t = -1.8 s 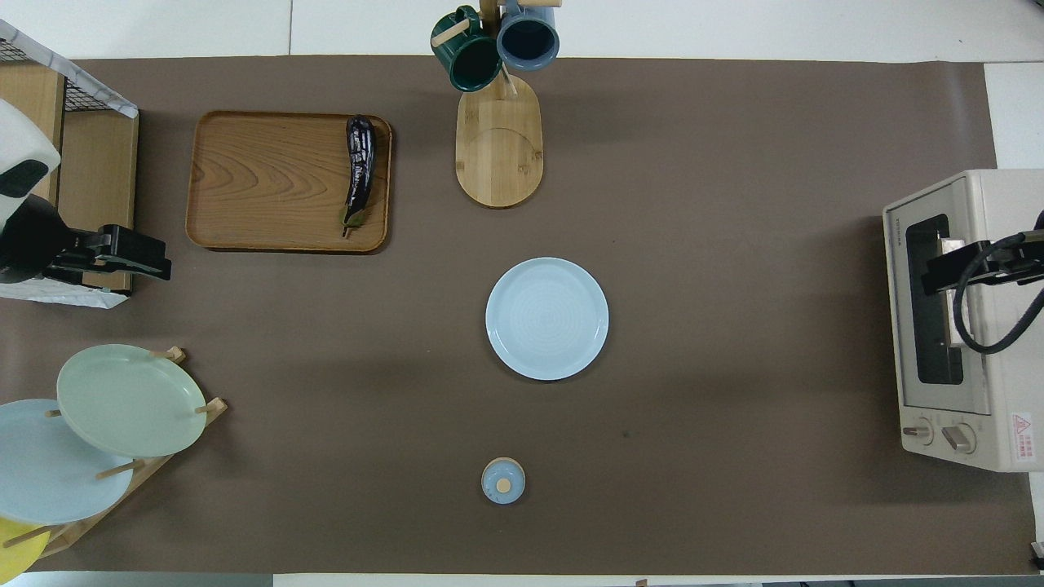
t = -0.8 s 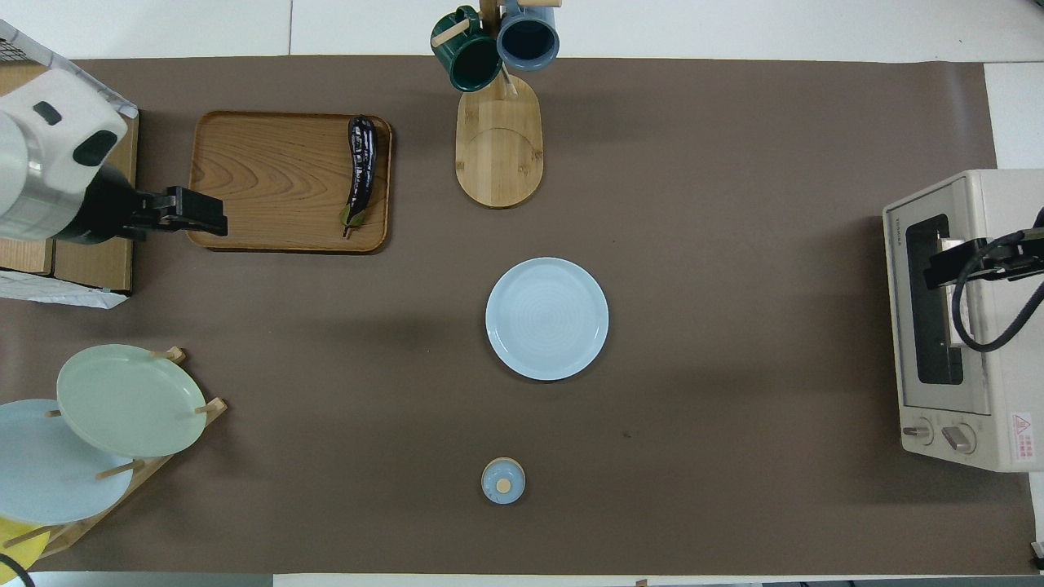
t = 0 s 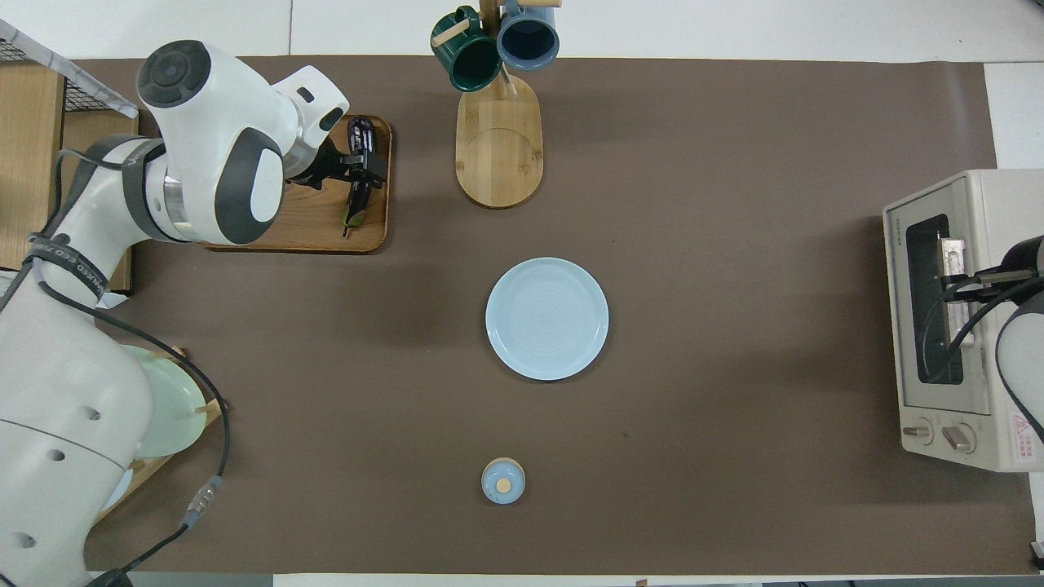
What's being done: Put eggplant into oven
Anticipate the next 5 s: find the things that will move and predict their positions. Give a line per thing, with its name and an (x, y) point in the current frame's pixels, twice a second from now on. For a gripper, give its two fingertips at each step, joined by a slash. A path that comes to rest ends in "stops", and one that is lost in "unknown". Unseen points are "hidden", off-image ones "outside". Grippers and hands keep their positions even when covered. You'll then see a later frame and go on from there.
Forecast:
dark purple eggplant: (359, 174) (359, 174) (359, 174) (358, 174) (355, 173) (352, 173) (341, 174) (428, 241) (522, 302) (552, 319) (555, 320)
oven door with glass window: (936, 297) (936, 297) (932, 297) (898, 296) (868, 299) (852, 304) stops
robot's left gripper: (377, 176)/(322, 178) (388, 171)/(333, 169) (381, 178)/(327, 174) (374, 175)/(327, 172) (367, 175)/(334, 173) (361, 176)/(343, 174) (353, 175)/(334, 175) (418, 230)/(395, 232) (543, 309)/(522, 311) (565, 321)/(545, 323) (572, 320)/(537, 322)
robot's right gripper: (959, 294)/(958, 294) (969, 298)/(968, 298) (957, 296)/(957, 296) (886, 295)/(885, 295) (819, 292)/(818, 292) (790, 296)/(789, 296) (777, 296)/(776, 296) (743, 284)/(739, 284) (770, 280)/(732, 281) (793, 282)/(741, 284) (801, 281)/(735, 284)

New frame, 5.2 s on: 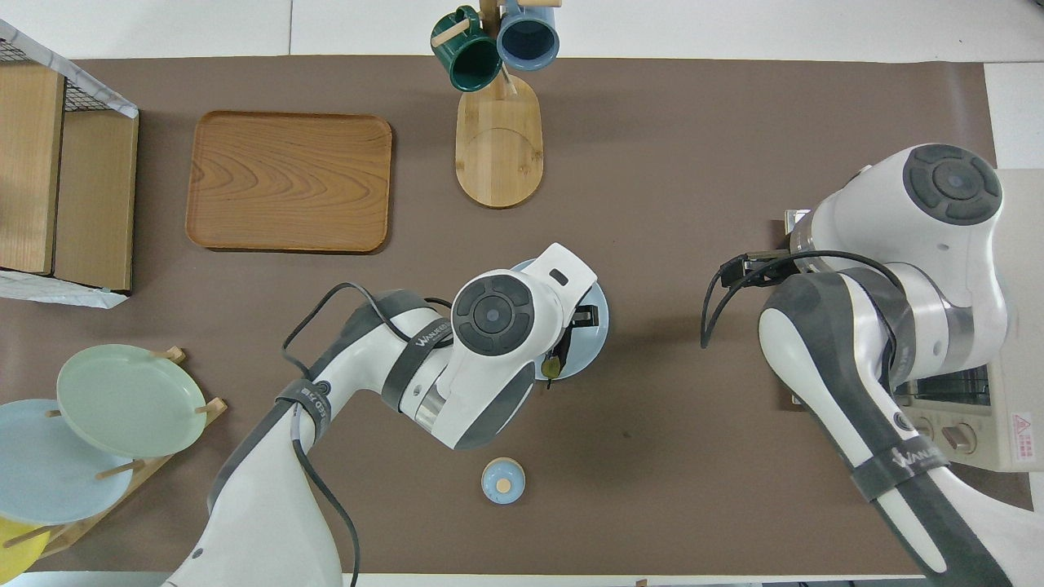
dark purple eggplant: (556, 320) (556, 320) (556, 320) (556, 320) (556, 320) (556, 320) (569, 316) (628, 289) hidden hidden hidden
light blue plate: (546, 318) (546, 318) (546, 318) (546, 318) (546, 318) (546, 318) (561, 314) (617, 290) hidden hidden hidden
robot's left gripper: (573, 312)/(518, 316) (456, 256)/(389, 265) (280, 237)/(208, 241) (244, 273)/(166, 271) (224, 301)/(140, 298) (215, 267)/(133, 267) (222, 266)/(141, 267) (218, 267)/(137, 266) (217, 267)/(136, 266) (214, 266)/(132, 266) (206, 264)/(124, 266)
robot's right gripper: (800, 281)/(734, 284) (759, 283)/(696, 287) (601, 294)/(534, 298) (498, 302)/(439, 304) (505, 319)/(463, 322) (497, 328)/(481, 329) (504, 322)/(502, 322) (616, 279)/(614, 279) (796, 274)/(794, 275) (842, 307)/(840, 307) (874, 322)/(872, 322)

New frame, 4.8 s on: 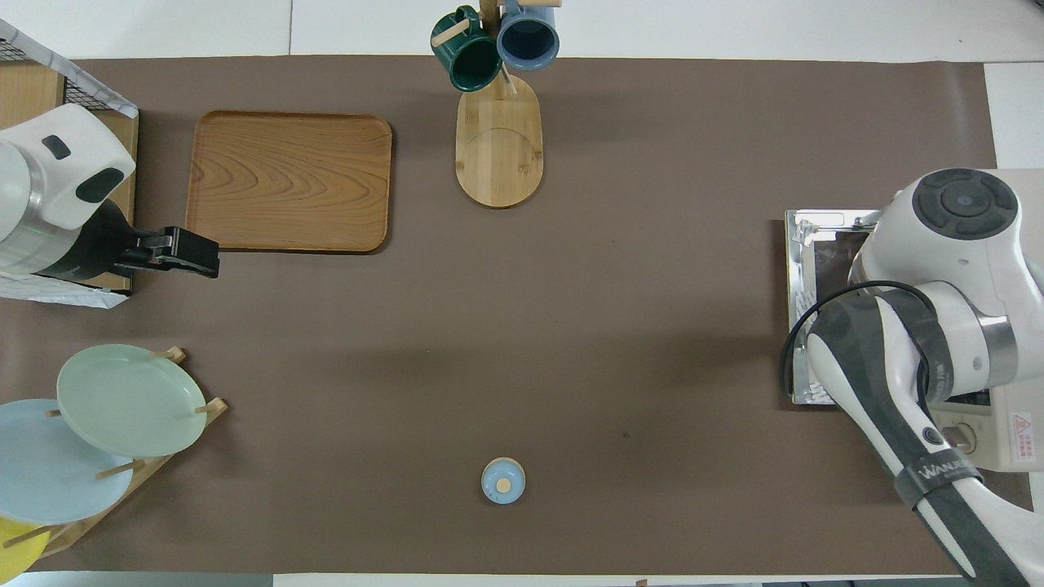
light blue plate: hidden (917, 298) hidden (936, 303) (936, 303) (946, 303) hidden (972, 302) stops
oven door with glass window: (845, 307) (845, 307) (845, 307) (845, 307) (845, 307) (859, 303) (917, 298) (936, 297) stops
robot's right gripper: (860, 318)/(858, 319) (901, 321)/(872, 331) (858, 299)/(835, 305) (763, 303)/(763, 303) (779, 303)/(779, 303) (798, 298)/(798, 299) (929, 286)/(928, 287) (974, 272)/(949, 277) (1018, 254)/(939, 267) (1038, 272)/(942, 287) (1038, 269)/(943, 283)

